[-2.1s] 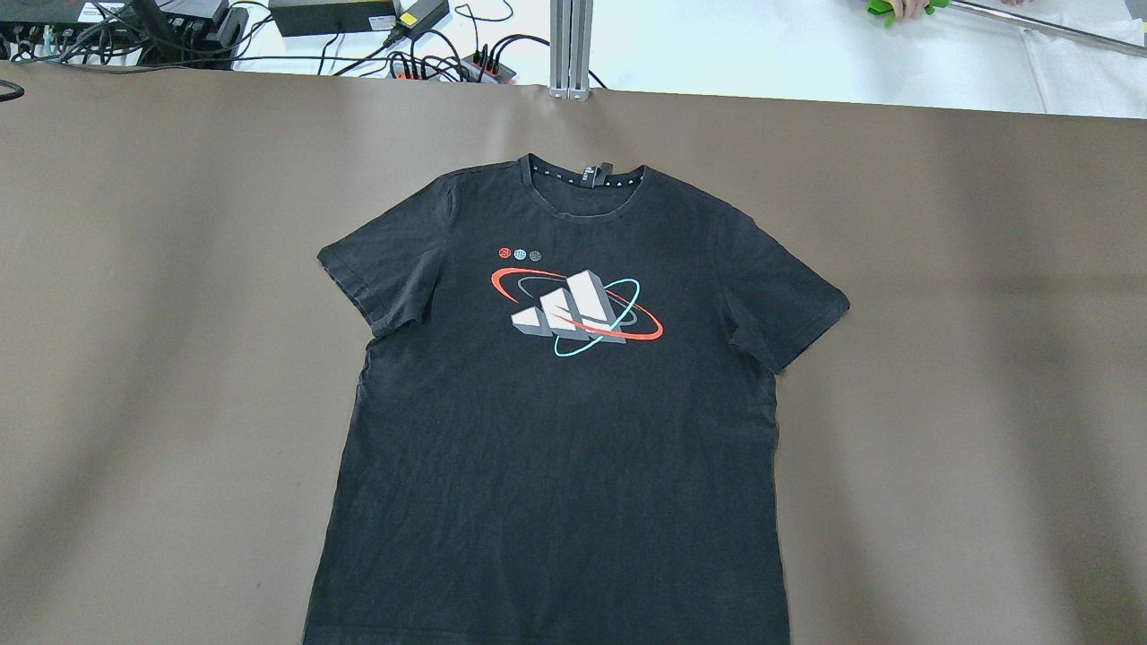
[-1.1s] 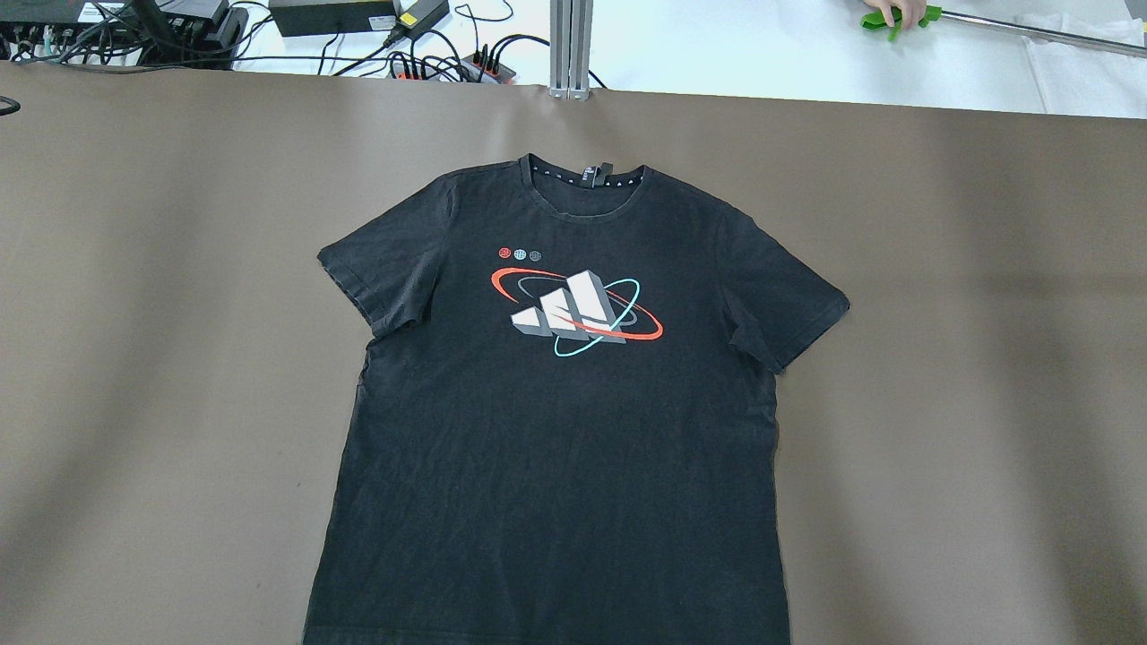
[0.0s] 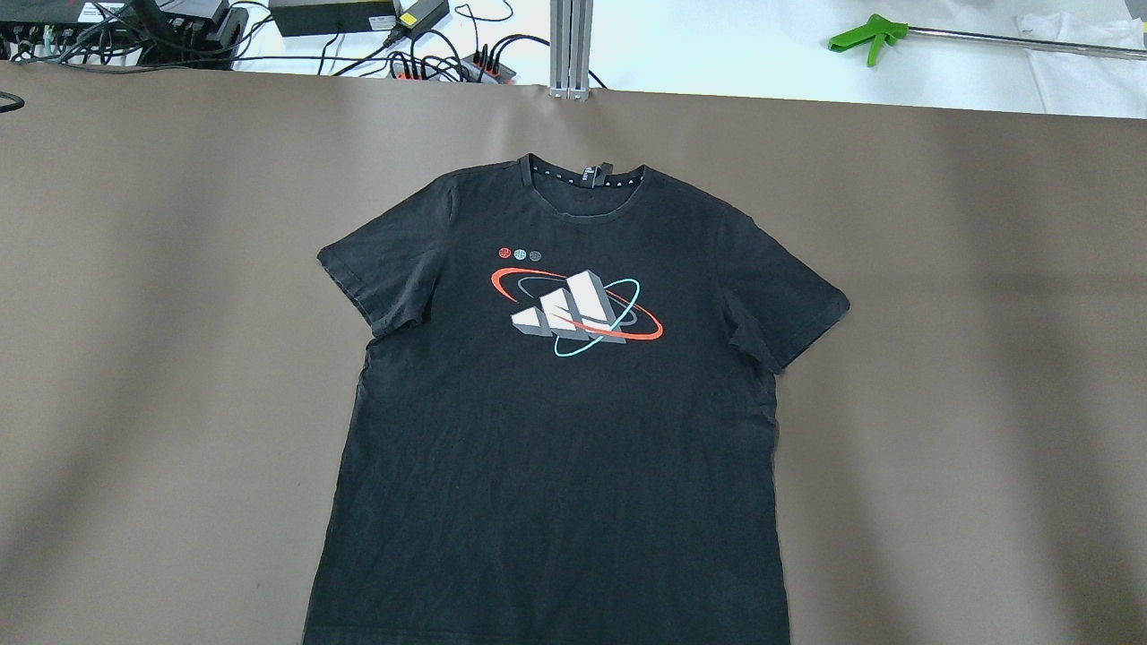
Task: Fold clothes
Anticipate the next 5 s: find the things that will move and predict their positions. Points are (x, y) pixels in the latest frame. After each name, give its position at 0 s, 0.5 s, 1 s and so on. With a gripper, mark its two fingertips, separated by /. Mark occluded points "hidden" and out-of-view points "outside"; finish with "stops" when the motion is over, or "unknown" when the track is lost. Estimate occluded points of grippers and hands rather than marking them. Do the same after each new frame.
robot's left gripper: outside outside/(1, 128) (84, 132)/(157, 156) (210, 154)/(273, 165) (254, 172)/(314, 179) (271, 179)/(331, 182) stops
robot's right gripper: outside outside outside (1073, 242)/(1144, 229) (953, 252)/(1013, 246) (867, 268)/(922, 265) (833, 285)/(887, 282) (825, 296)/(877, 294) (832, 295)/(855, 294) (837, 291)/(838, 291) (809, 259)/(810, 259)

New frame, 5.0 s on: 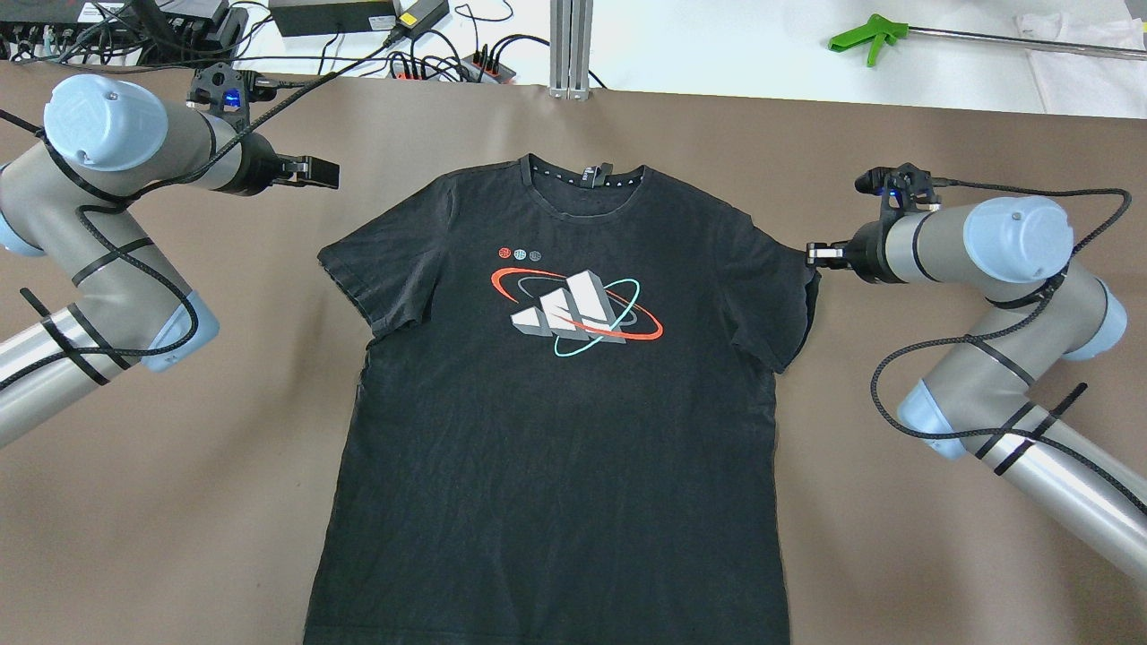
robot's left gripper: (275, 178)/(335, 181) (272, 176)/(332, 179) (270, 177)/(330, 180) (271, 175)/(331, 178) (275, 172)/(335, 175) (275, 171)/(335, 174) (275, 171)/(335, 175) (300, 173)/(358, 176) (328, 208)/(381, 214) (325, 228)/(378, 236) (308, 236)/(361, 248)
robot's right gripper: (810, 259)/(810, 259) (730, 247)/(730, 247) (659, 269)/(660, 269) (639, 263)/(639, 264) (642, 245)/(642, 245) (648, 233)/(649, 233) (630, 225)/(667, 237) (624, 226)/(675, 245) (650, 236)/(701, 255) stops

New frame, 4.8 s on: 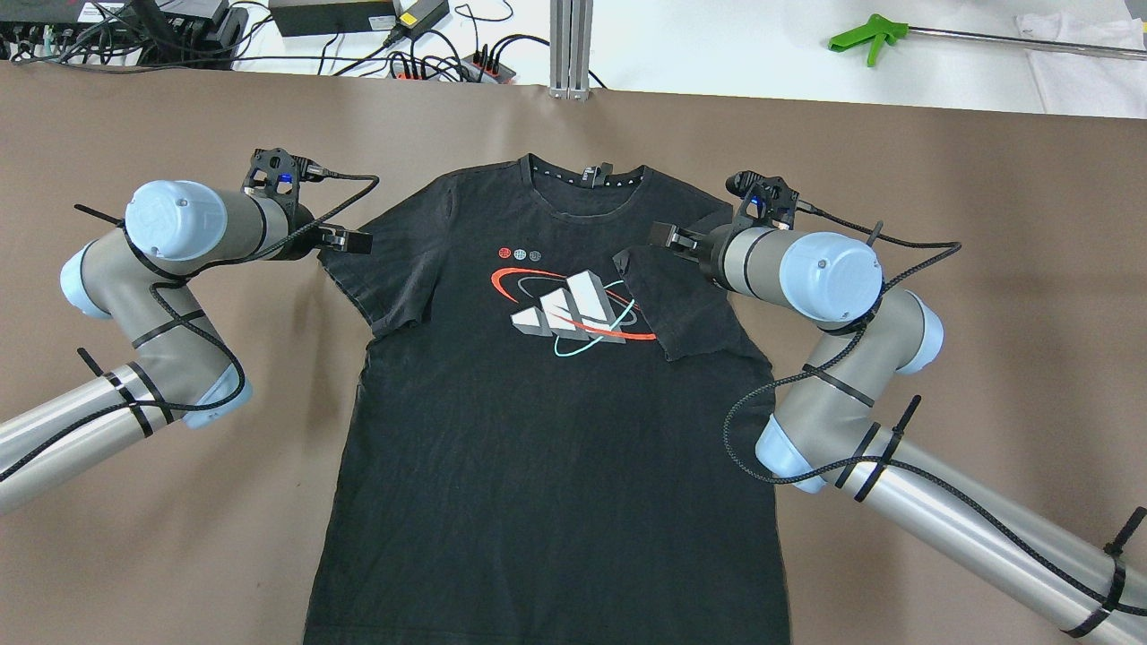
robot's left gripper: (315, 231)/(368, 242) (304, 239)/(356, 252) (313, 243)/(350, 252) (321, 243)/(341, 248) (312, 244)/(343, 252) (303, 245)/(344, 256) (303, 247)/(342, 258) (315, 254)/(341, 261) (321, 255)/(339, 260) (338, 253)/(340, 254) (354, 244)/(356, 244)

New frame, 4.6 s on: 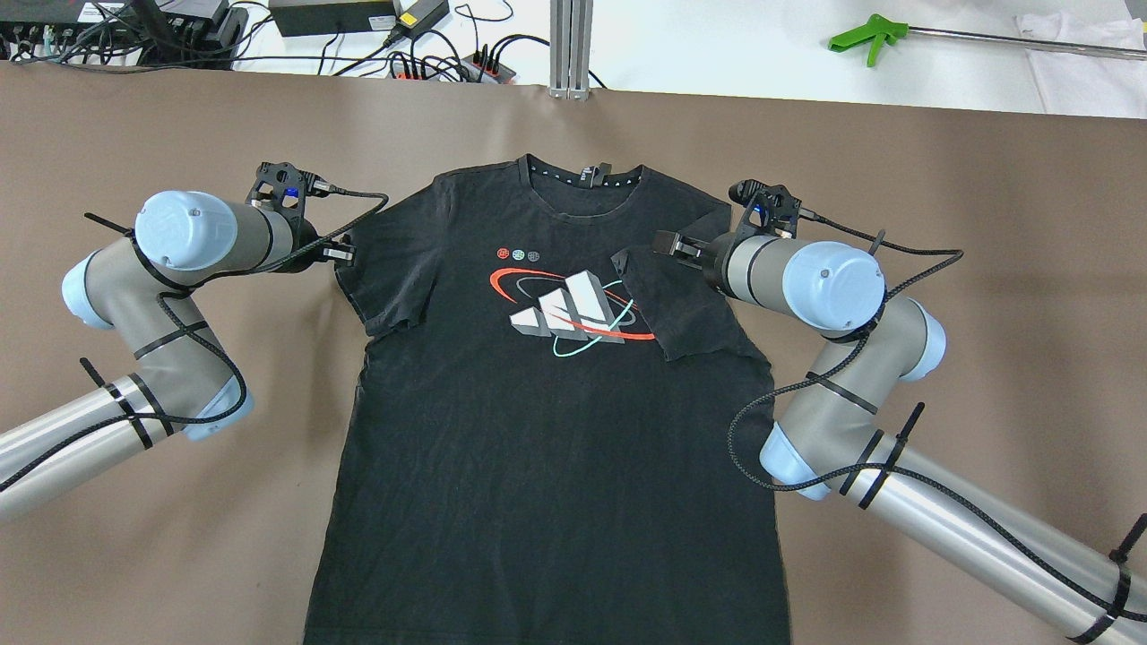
robot's left gripper: (343, 250)/(345, 251) (359, 241)/(361, 241) (404, 227)/(406, 228) (490, 216)/(492, 216) (513, 212)/(515, 212) (507, 213)/(533, 214) (500, 209)/(563, 205) (466, 249)/(529, 239) (369, 305)/(432, 292) (329, 366)/(394, 352) (312, 379)/(376, 365)
robot's right gripper: (658, 245)/(709, 264) (660, 246)/(711, 265) (662, 247)/(712, 266) (667, 251)/(718, 269) (672, 256)/(722, 274) (673, 258)/(723, 276) (670, 267)/(720, 285) (702, 312)/(754, 330) (752, 374)/(806, 395) (750, 466)/(805, 488) (755, 558)/(812, 573)

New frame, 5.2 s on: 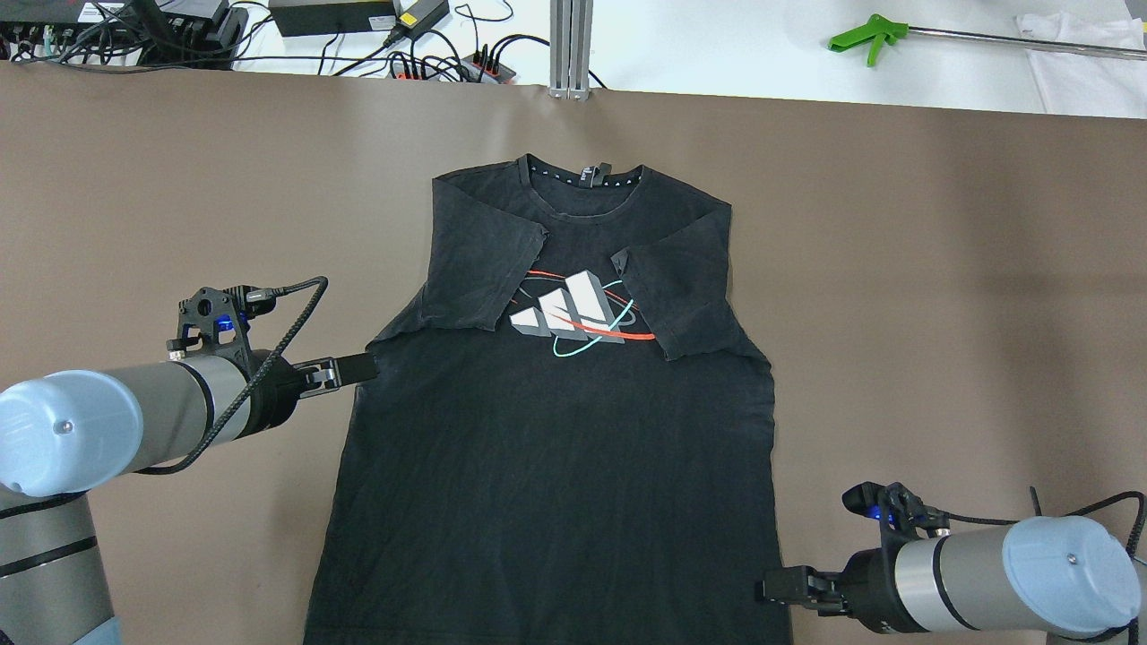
robot's left gripper: (310, 378)/(375, 364) (308, 377)/(374, 364) (304, 378)/(369, 365) (299, 377)/(365, 364) (302, 380)/(367, 367) (319, 433)/(384, 421) (321, 525)/(387, 513) (305, 577)/(371, 567) (296, 604)/(364, 596) (296, 623)/(364, 617) (296, 625)/(362, 619)
robot's right gripper: (760, 593)/(818, 606) outside outside outside outside (745, 634)/(746, 634) (741, 612)/(743, 612) (736, 601)/(737, 601) (725, 596)/(727, 597) stops

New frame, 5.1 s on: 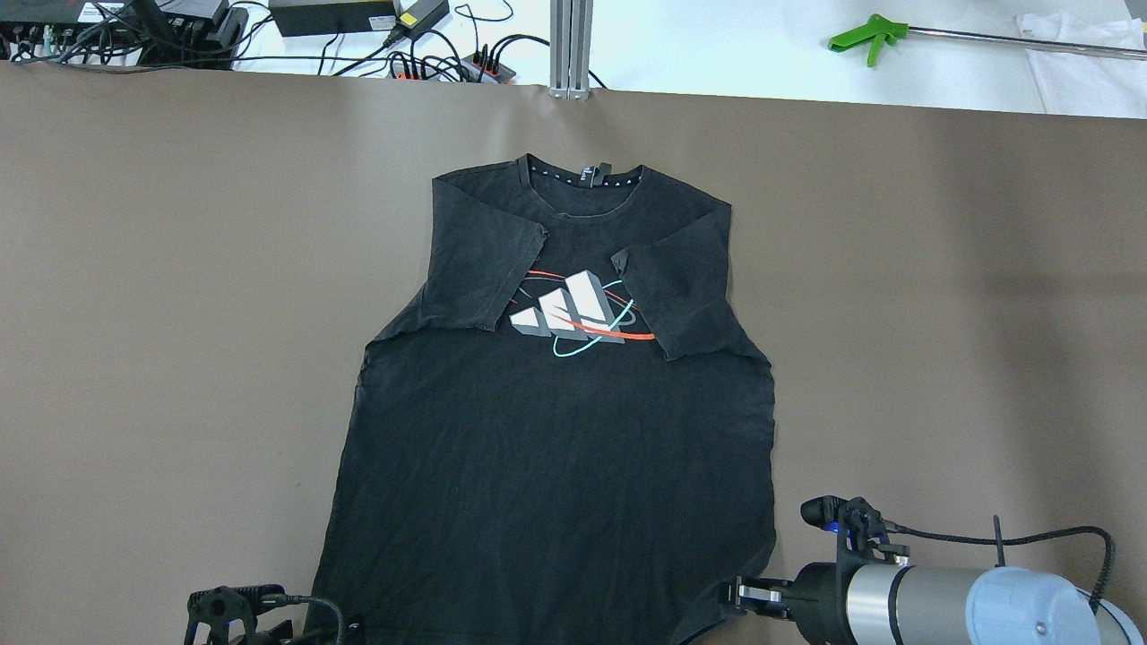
black printed T-shirt: (559, 414) (559, 414) (559, 414) (554, 421) (548, 430) (543, 439) (546, 465) (548, 459) (558, 430) (562, 412) (560, 400)
robot's left gripper: (296, 625)/(361, 620) (304, 625)/(360, 620) (335, 618)/(339, 618) (337, 611)/(340, 610) (336, 551)/(339, 551) (318, 575)/(320, 575) outside (359, 589)/(361, 589) (368, 511)/(370, 511) (361, 404)/(363, 404) (357, 335)/(359, 335)
robot's right gripper: (723, 594)/(725, 594) (723, 594)/(725, 594) (722, 594)/(724, 595) (718, 597)/(720, 597) (696, 610)/(697, 610) outside outside outside (762, 540)/(763, 540) (773, 472)/(774, 473) (773, 402)/(774, 402)

